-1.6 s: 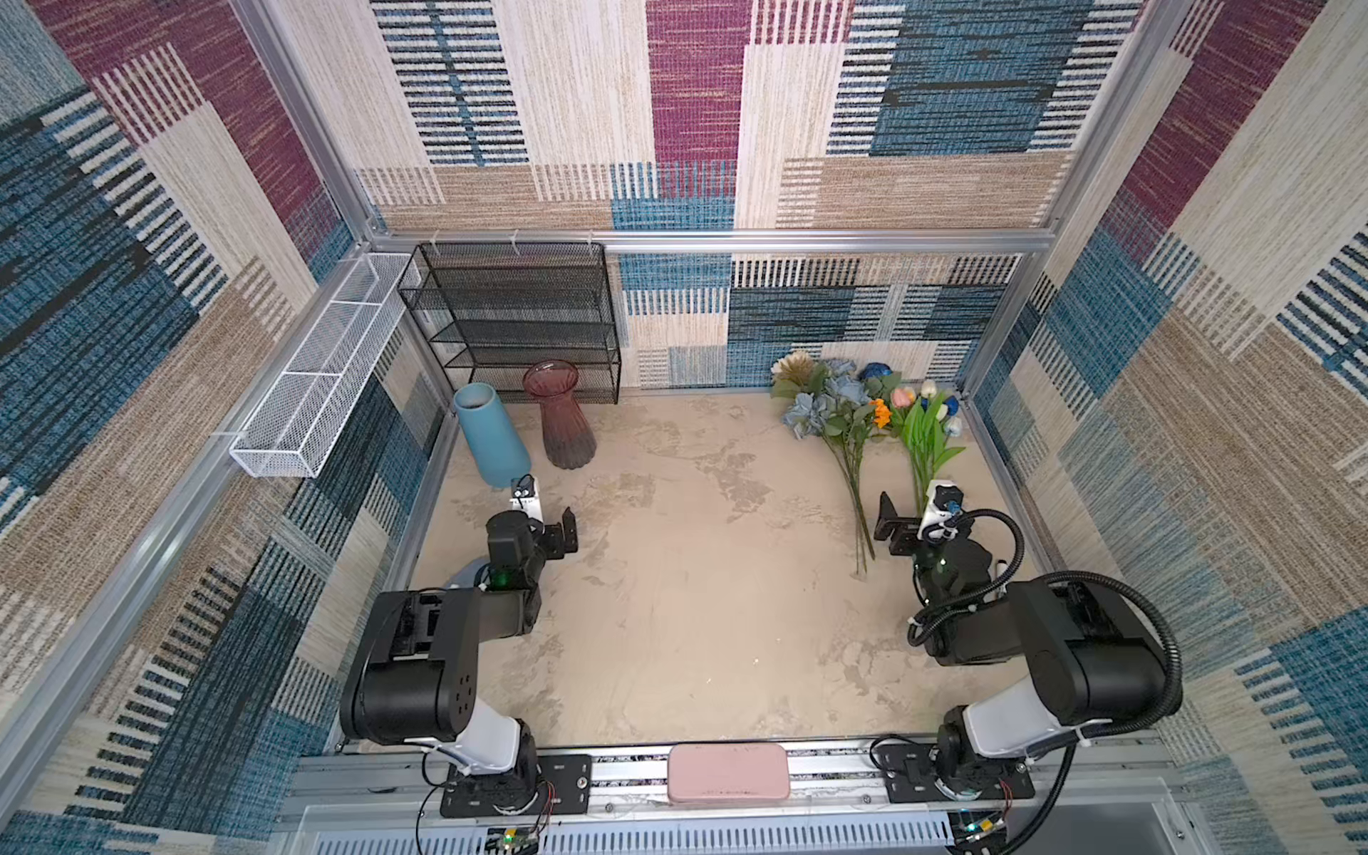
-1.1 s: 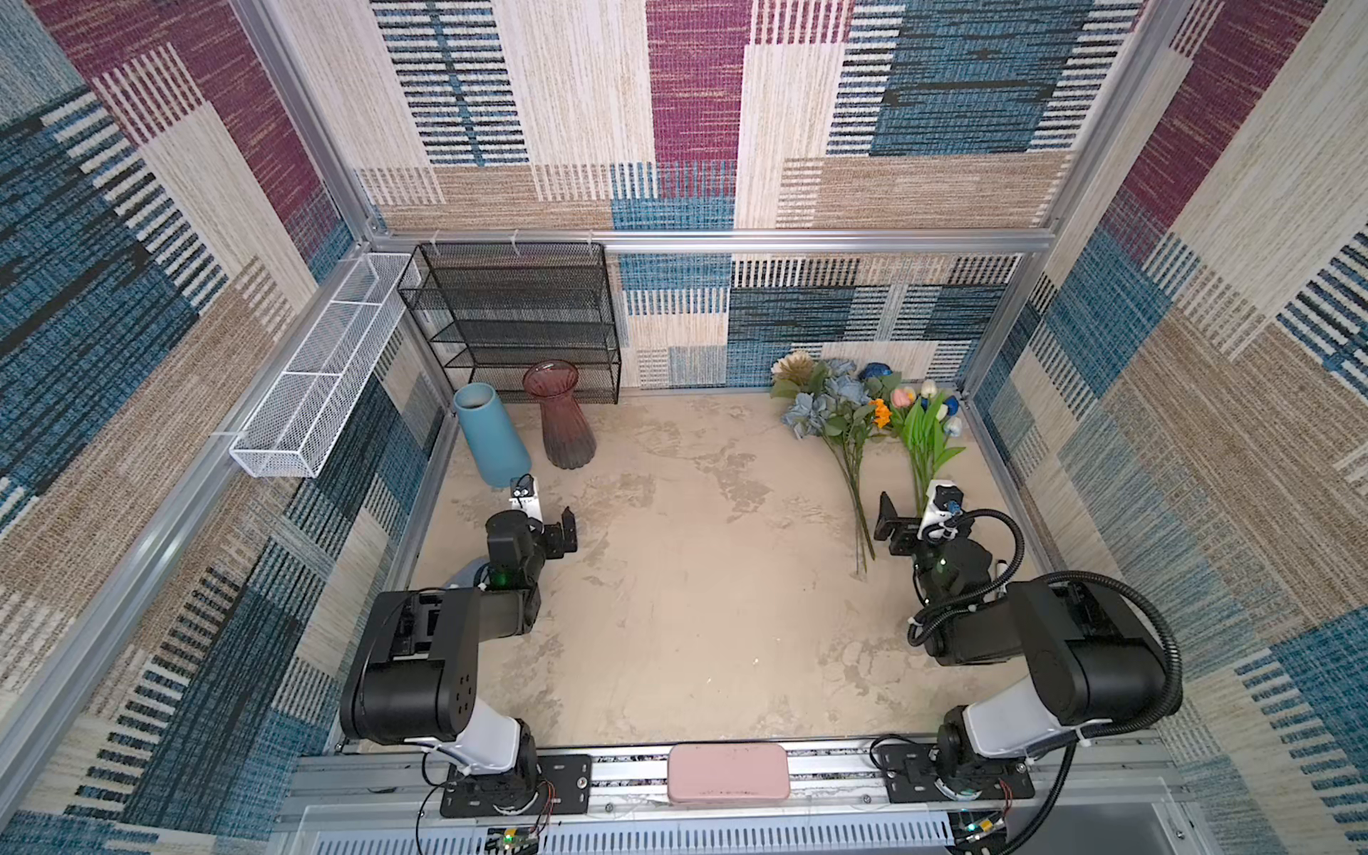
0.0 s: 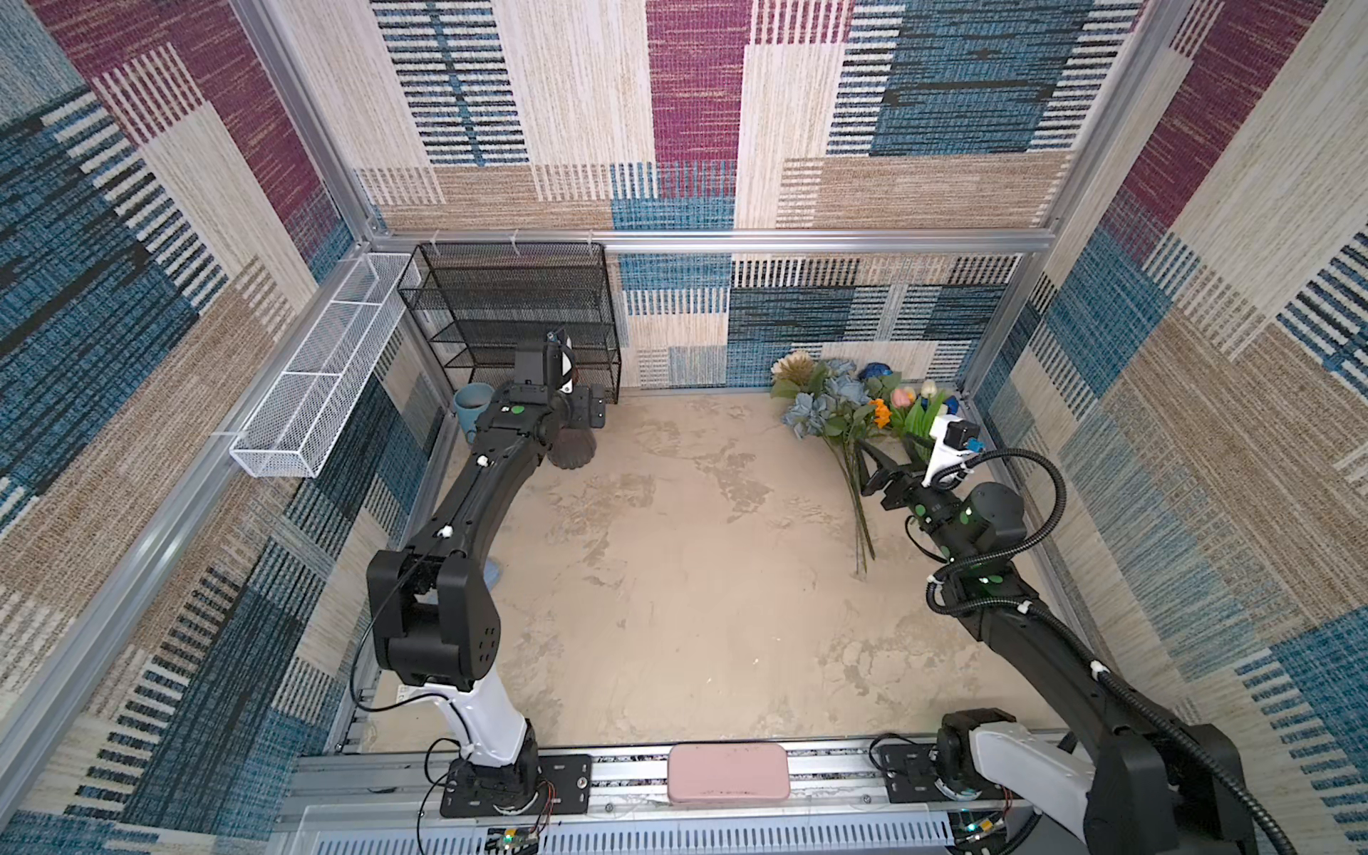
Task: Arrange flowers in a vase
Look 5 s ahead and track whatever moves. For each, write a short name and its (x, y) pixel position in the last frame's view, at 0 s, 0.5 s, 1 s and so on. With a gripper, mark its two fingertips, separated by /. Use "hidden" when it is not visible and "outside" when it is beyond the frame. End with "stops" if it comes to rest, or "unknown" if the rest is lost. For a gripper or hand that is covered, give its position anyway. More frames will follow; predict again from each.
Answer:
red glass vase: (562, 415) (563, 412) (564, 409) (564, 406) (570, 408) (609, 434) (710, 477) (742, 511) (737, 513) (715, 540) (707, 541)
robot's left gripper: (542, 397)/(597, 399) (543, 433)/(595, 431) (544, 406)/(593, 403) (548, 388)/(581, 386) (549, 387)/(582, 387) (585, 414)/(619, 419) (716, 458)/(744, 482) (740, 484)/(765, 511) (727, 468)/(764, 510) (687, 504)/(727, 549) (688, 523)/(723, 560)
robot's right gripper: (859, 441)/(905, 435) (863, 458)/(909, 452) (868, 460)/(915, 452) (884, 460)/(935, 452) (884, 460)/(935, 452) (882, 455)/(932, 449) (859, 427)/(904, 424) (859, 423)/(903, 426) (859, 403)/(906, 410) (885, 402)/(923, 414) (877, 412)/(909, 423)

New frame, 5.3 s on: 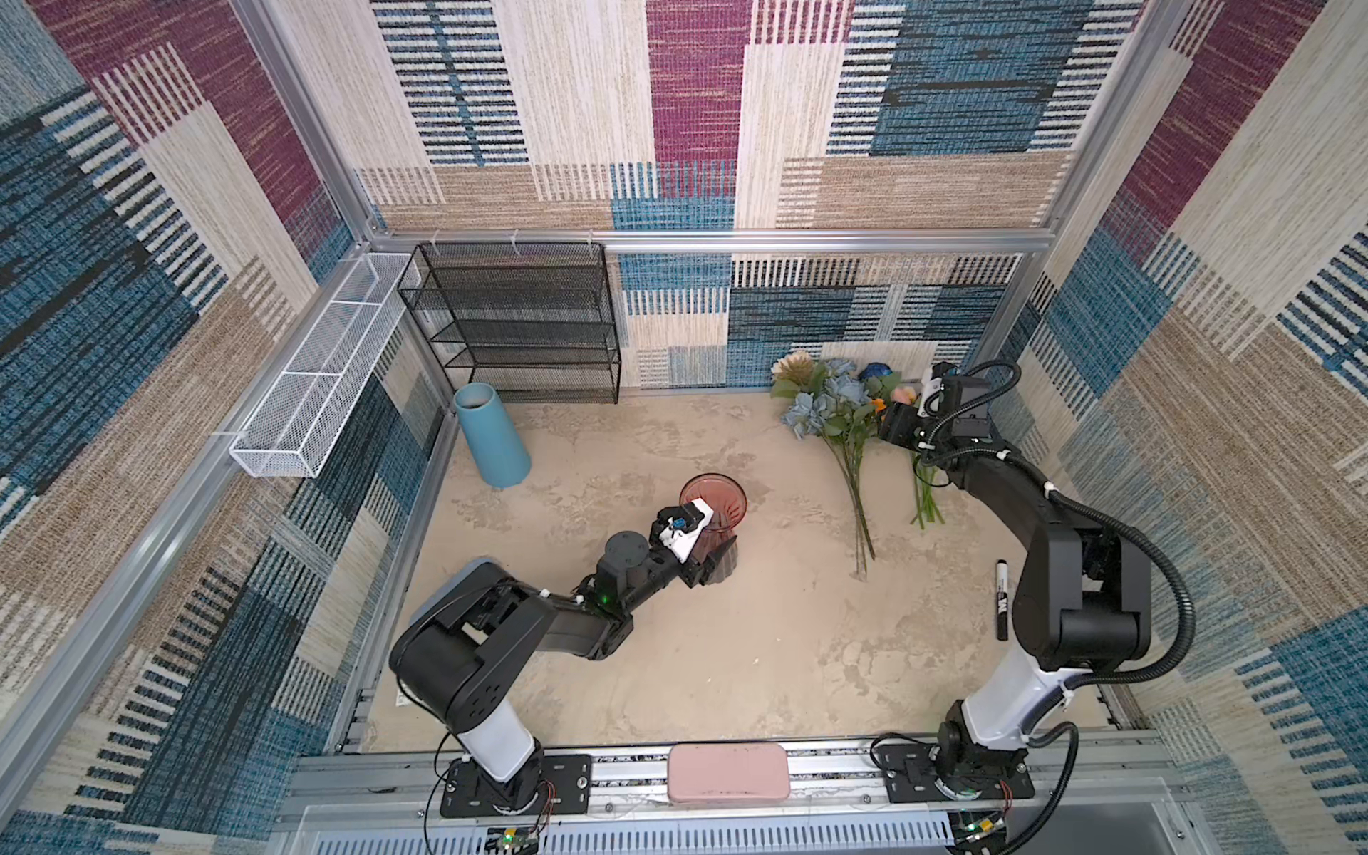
pink tulip: (913, 445) (913, 445) (913, 445) (913, 445) (912, 445) (913, 439) (911, 414) (859, 384) (794, 375) (744, 378) (722, 439)
robot's left gripper: (703, 507)/(733, 537) (712, 478)/(750, 517) (701, 480)/(738, 519) (675, 499)/(715, 543) (678, 520)/(715, 563) (683, 513)/(720, 557) (678, 501)/(718, 543) (668, 489)/(713, 524) (670, 480)/(715, 514) (668, 486)/(713, 521) (668, 491)/(712, 526)
robot's right gripper: (879, 415)/(911, 426) (881, 410)/(916, 420) (870, 417)/(906, 427) (904, 426)/(935, 439) (902, 450)/(919, 456) (909, 460)/(910, 460) (911, 424)/(912, 424) (845, 420)/(846, 419) (779, 427)/(779, 426) (725, 395)/(726, 394) (717, 431)/(724, 419)

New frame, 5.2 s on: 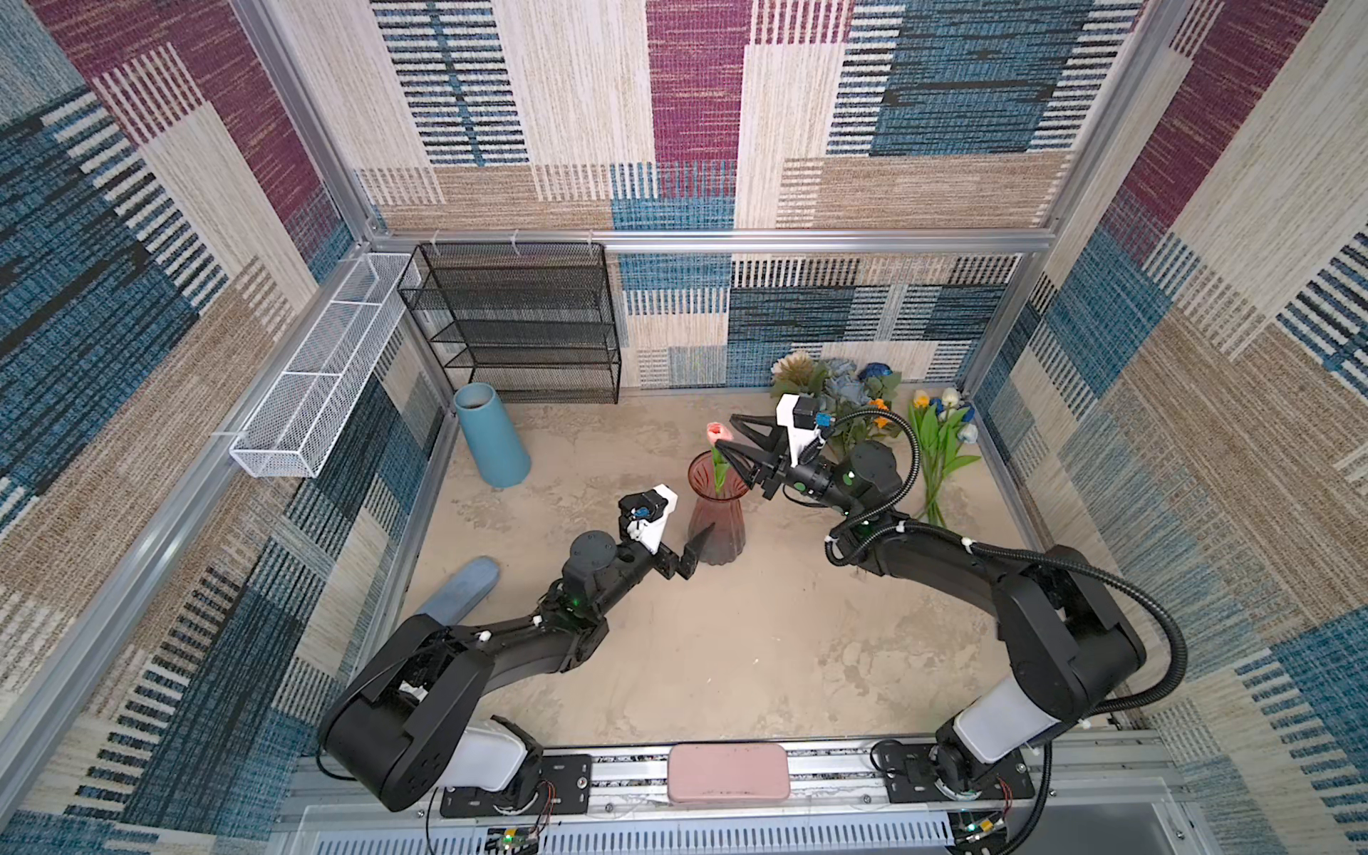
white tulip: (936, 449) (936, 449) (936, 449) (937, 450) (942, 455) (947, 458) (935, 457) (908, 454) (907, 399) (889, 390) (900, 468)
cream tulip: (936, 447) (936, 447) (936, 447) (936, 447) (938, 447) (944, 444) (932, 443) (899, 444) (889, 380) (862, 362) (889, 464)
robot's left gripper: (669, 490)/(713, 526) (664, 486)/(709, 526) (681, 519)/(720, 566) (681, 526)/(719, 573) (680, 526)/(718, 572) (678, 523)/(718, 568) (678, 517)/(719, 563) (682, 513)/(722, 559) (674, 507)/(717, 551) stops
robot's right gripper: (717, 442)/(731, 419) (765, 393)/(808, 362) (913, 420)/(936, 432) (937, 463)/(954, 477) (934, 481)/(941, 488) (940, 476)/(942, 477) (922, 462)/(925, 464) (891, 485)/(892, 486) (913, 411)/(914, 411) (897, 399)/(898, 399) (894, 493)/(895, 494)

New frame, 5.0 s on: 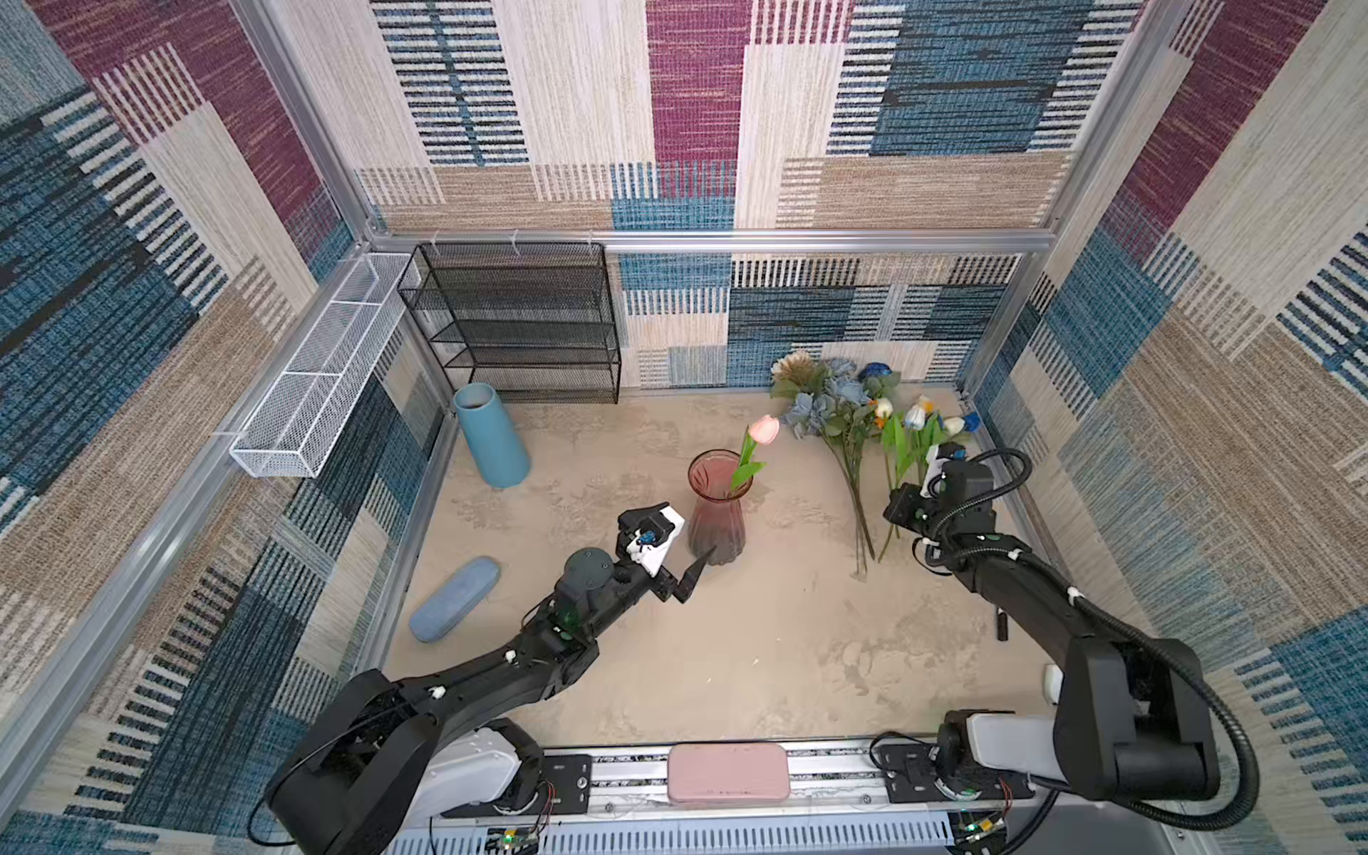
white tulip: (900, 468) (899, 494) (897, 515) (891, 515) (891, 515) (893, 516) (903, 494) (893, 413) (805, 378) (741, 387) (717, 432)
cream tulip: (889, 464) (892, 482) (893, 496) stops
robot's right gripper: (894, 494)/(895, 494) (899, 529)/(899, 529) (901, 523)/(909, 527) (893, 519)/(903, 525) (891, 511)/(904, 519) (890, 519)/(894, 522) (904, 509)/(905, 509) (896, 419)/(897, 419) (799, 415)/(800, 414) (733, 396)/(733, 396) (726, 430)/(731, 424)

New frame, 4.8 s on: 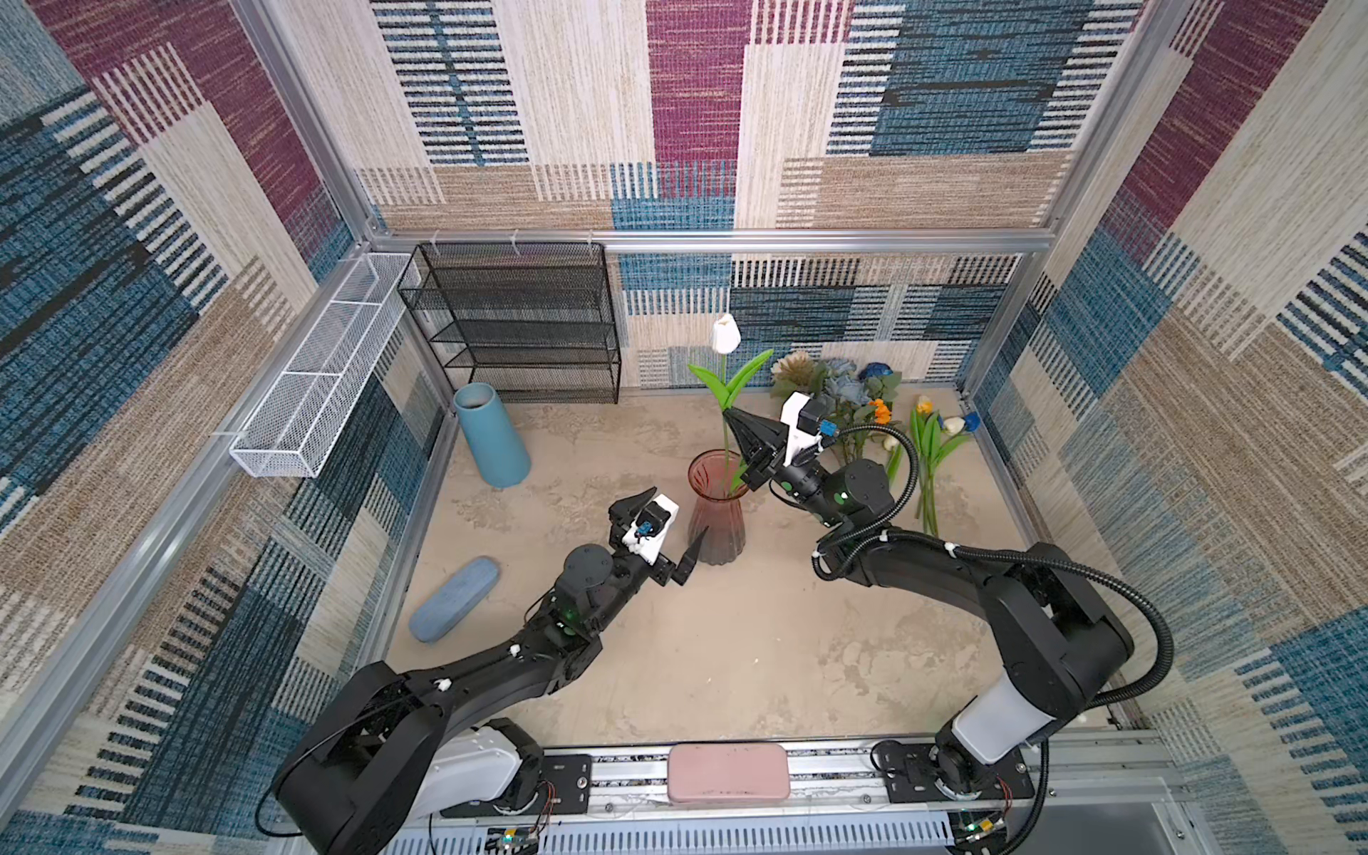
white tulip: (727, 393) (703, 492) stops
cream tulip: (889, 496) (889, 496) (889, 496) (889, 496) (889, 496) (891, 502) (913, 455) (861, 413) (808, 406) (755, 399) (719, 408)
robot's left gripper: (657, 491)/(706, 528) (659, 490)/(708, 526) (661, 491)/(708, 532) (691, 523)/(729, 573) (693, 526)/(730, 576) (695, 526)/(731, 576) (688, 520)/(727, 568) (689, 508)/(731, 555) stops
robot's right gripper: (726, 412)/(726, 411) (725, 442)/(739, 427) (791, 392)/(829, 373) (874, 463)/(900, 472) (879, 487)/(898, 494) (889, 494)/(891, 494) (907, 457)/(909, 458) (853, 436)/(854, 434) (771, 415)/(772, 413) (725, 389)/(725, 388) (716, 423)/(729, 405)

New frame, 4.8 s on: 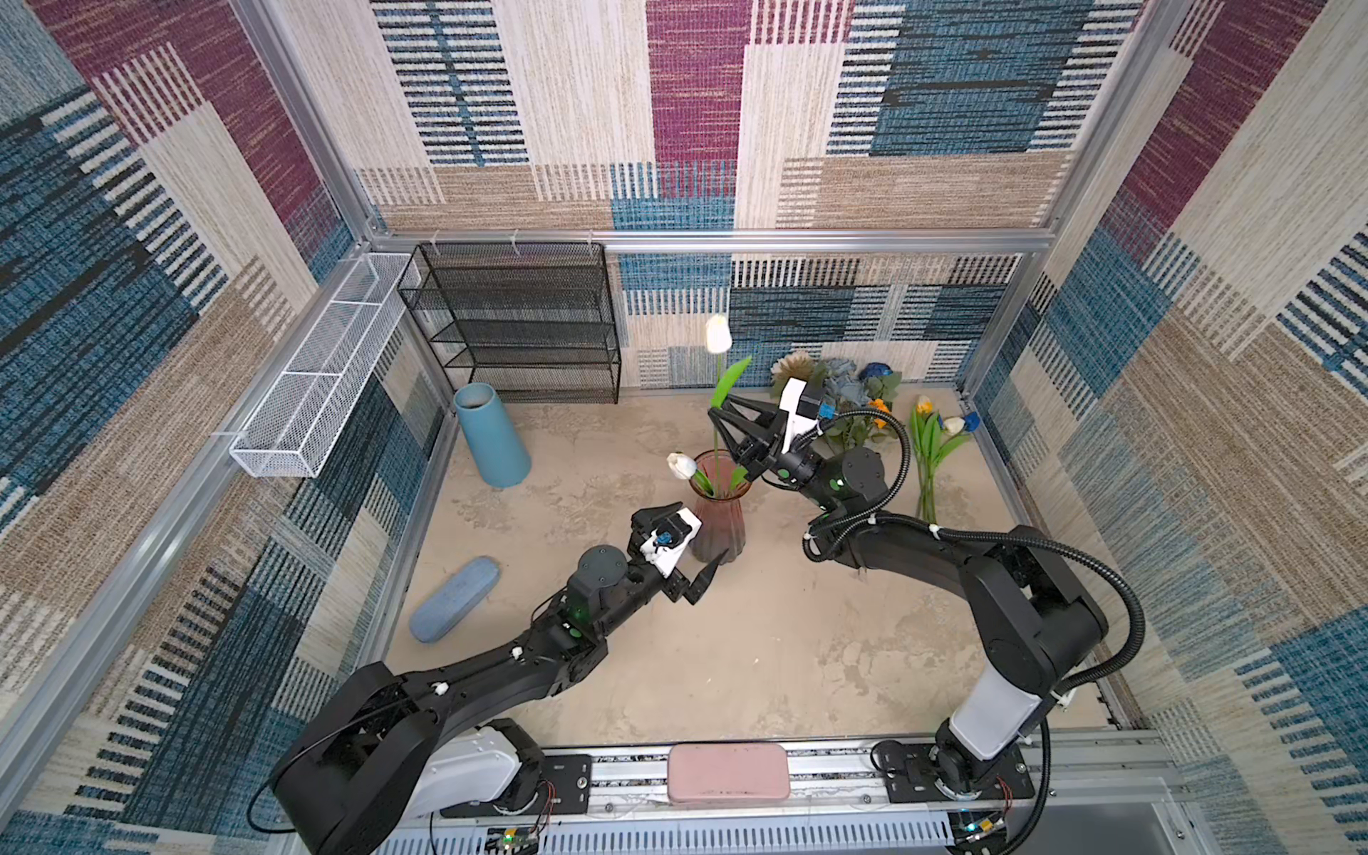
cream tulip: (722, 395) (714, 427) (705, 460) stops
yellow tulip: (928, 460) (928, 460) (928, 460) (928, 460) (929, 461) (932, 455) (923, 442) (875, 409) (806, 366) (749, 369) (720, 388)
robot's left gripper: (682, 506)/(725, 550) (682, 501)/(726, 545) (702, 523)/(735, 582) (728, 558)/(751, 617) (723, 552)/(749, 610) (724, 549)/(750, 607) (725, 542)/(753, 599) (716, 530)/(749, 585) (658, 497)/(700, 531) stops
robot's right gripper: (712, 409)/(721, 397) (738, 414)/(758, 392) (867, 372)/(899, 374) (926, 449)/(937, 455) (923, 467)/(929, 469) (925, 472)/(926, 472) (926, 458)/(927, 459) (887, 429)/(888, 429) (805, 435)/(805, 434) (740, 420)/(741, 419) (719, 431)/(719, 429)

